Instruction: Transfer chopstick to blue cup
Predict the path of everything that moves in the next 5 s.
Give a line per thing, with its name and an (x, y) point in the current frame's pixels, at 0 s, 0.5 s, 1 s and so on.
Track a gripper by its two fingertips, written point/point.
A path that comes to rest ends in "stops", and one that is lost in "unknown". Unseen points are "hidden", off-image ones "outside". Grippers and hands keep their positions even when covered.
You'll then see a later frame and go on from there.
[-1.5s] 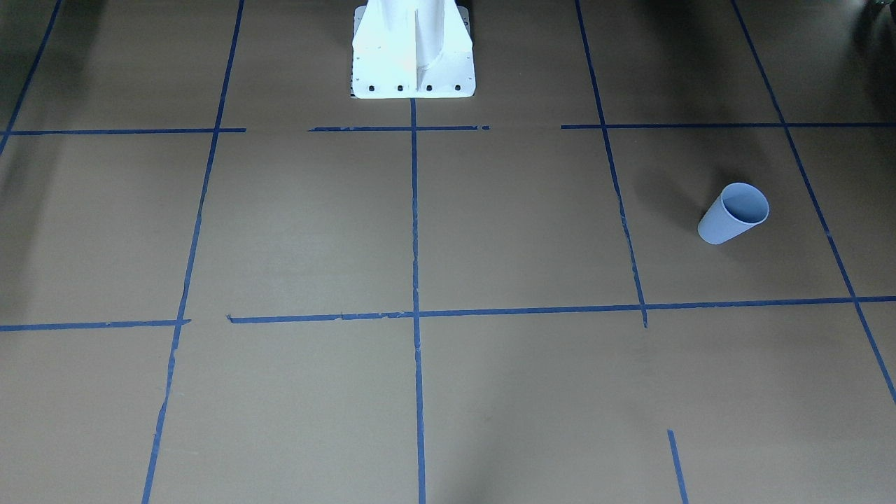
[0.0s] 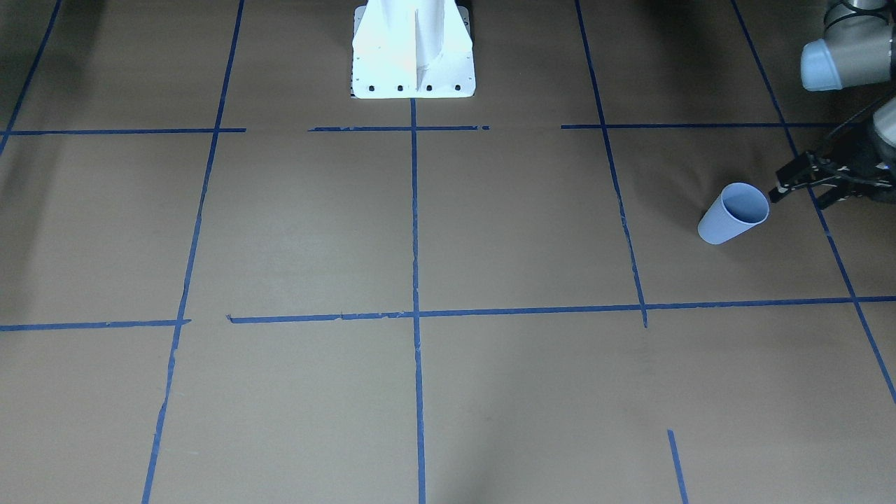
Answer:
blue cup: (734, 213) (727, 208) (721, 204) (715, 199) (616, 202) (509, 206) (416, 209) (419, 213) stops
robot's left gripper: (815, 205)/(771, 199) (784, 205)/(741, 198) (765, 206)/(739, 202) (738, 200)/(736, 200) (656, 157)/(653, 157) (489, 159)/(486, 160) (440, 202)/(437, 202) (438, 202)/(433, 203) (458, 196)/(420, 202) (511, 164)/(456, 171) (614, 151)/(558, 156)

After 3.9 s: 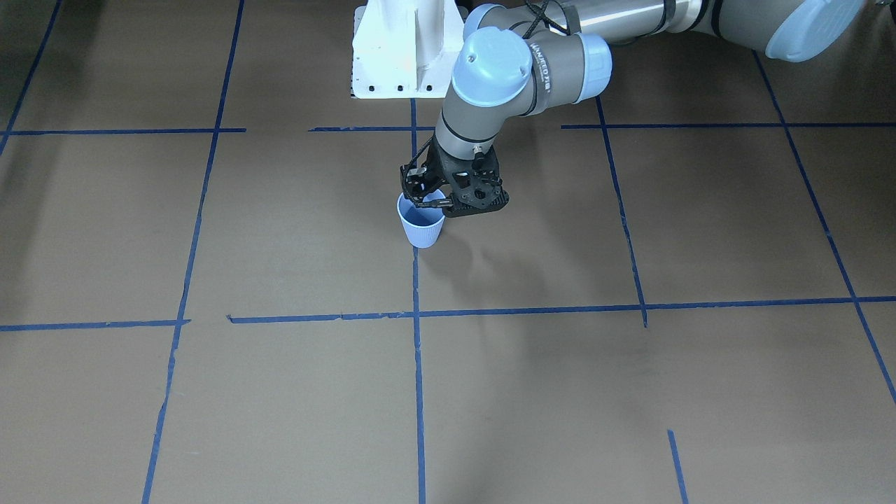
robot's left gripper: (453, 197)/(420, 202) (501, 170)/(447, 178) (588, 151)/(533, 157) (717, 157)/(657, 158) (733, 158)/(672, 158) (743, 158)/(681, 159) (747, 156)/(686, 158) (747, 153)/(686, 154) (745, 151)/(684, 152) (746, 152)/(686, 154) (775, 164)/(711, 164)

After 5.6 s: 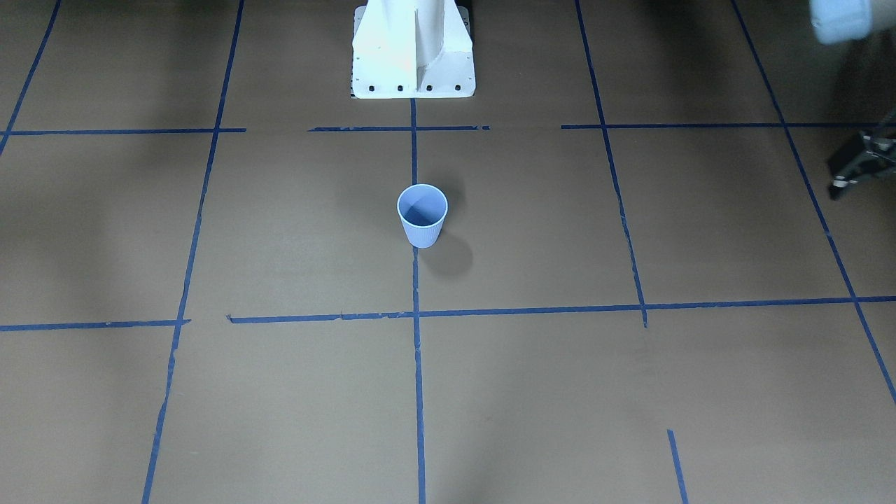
pink chopstick: hidden (175, 137) (317, 180) (409, 207) (422, 214) (423, 222) stops
robot's left gripper: outside/(834, 195) outside outside outside outside outside outside outside outside outside outside
robot's right gripper: outside (112, 156)/(104, 155) (332, 196)/(324, 196) (419, 225)/(412, 225) (424, 223)/(417, 223) (425, 213)/(417, 213) (417, 193)/(360, 195) (265, 201)/(190, 205) (71, 203)/outside outside outside

